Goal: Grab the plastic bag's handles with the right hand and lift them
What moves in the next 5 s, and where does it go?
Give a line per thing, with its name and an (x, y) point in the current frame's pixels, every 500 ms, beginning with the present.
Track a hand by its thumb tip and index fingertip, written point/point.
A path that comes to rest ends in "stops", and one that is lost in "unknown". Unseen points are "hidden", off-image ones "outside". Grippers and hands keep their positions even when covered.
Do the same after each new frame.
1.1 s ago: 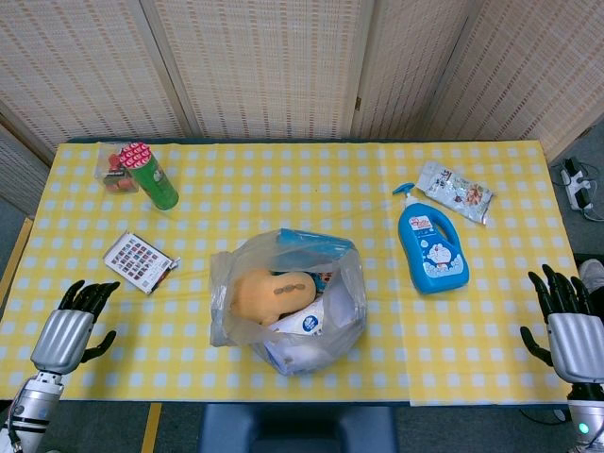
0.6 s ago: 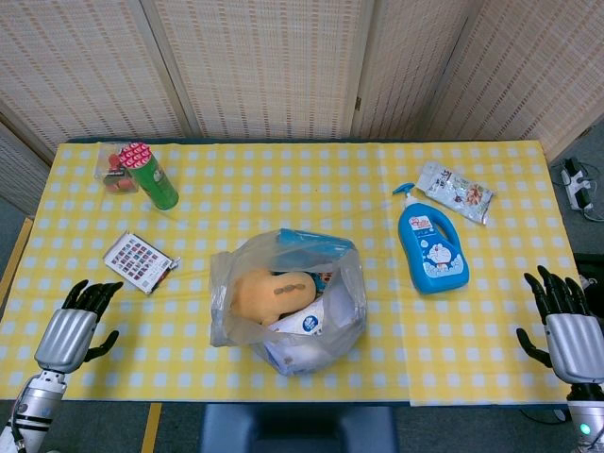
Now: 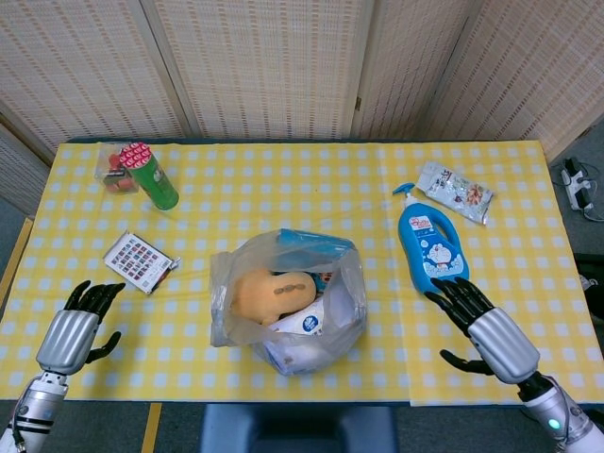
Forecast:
left robot hand: (119, 333)/(125, 284) (116, 332)/(121, 282) (113, 330)/(118, 281) (111, 329)/(114, 280) (109, 329)/(112, 279) (108, 329)/(111, 279) (107, 329)/(110, 279) stops
right robot hand: (442, 352)/(426, 293) (398, 355)/(370, 296) (358, 367)/(320, 309) (330, 364)/(288, 308) (308, 359)/(264, 305) (288, 360)/(244, 306) (271, 364)/(228, 308) (257, 363)/(209, 307) (243, 368)/(193, 315) (230, 366)/(183, 310) (218, 363)/(179, 293)

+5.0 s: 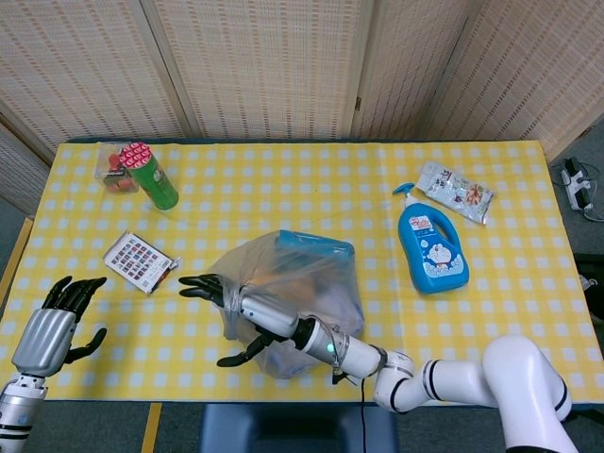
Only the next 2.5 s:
right robot hand: (218, 363)/(179, 293) (216, 347)/(187, 268) (224, 319)/(202, 263) (236, 285)/(220, 266) (266, 281)/(248, 272) (253, 283)/(230, 272)

